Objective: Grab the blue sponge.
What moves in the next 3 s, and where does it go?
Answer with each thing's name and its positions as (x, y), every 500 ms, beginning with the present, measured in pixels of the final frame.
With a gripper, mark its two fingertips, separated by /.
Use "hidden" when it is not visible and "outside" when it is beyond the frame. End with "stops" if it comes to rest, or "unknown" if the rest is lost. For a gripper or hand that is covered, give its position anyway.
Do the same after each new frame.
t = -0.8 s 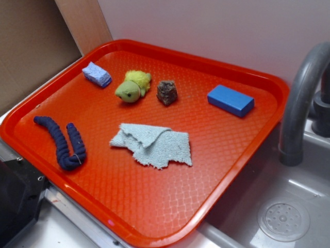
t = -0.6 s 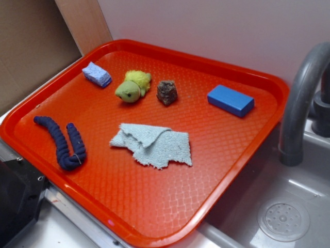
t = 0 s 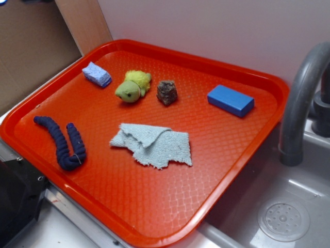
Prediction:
light blue sponge: (97, 75) (97, 75) (97, 75) (97, 75) (94, 70) (88, 56) (76, 29)
robot's right gripper: (7, 1)/(43, 0) (54, 19)/(94, 8) (74, 42)/(108, 30) (81, 70)/(112, 60) (98, 82)/(124, 74) (90, 58)/(112, 57) (84, 17)/(103, 25)

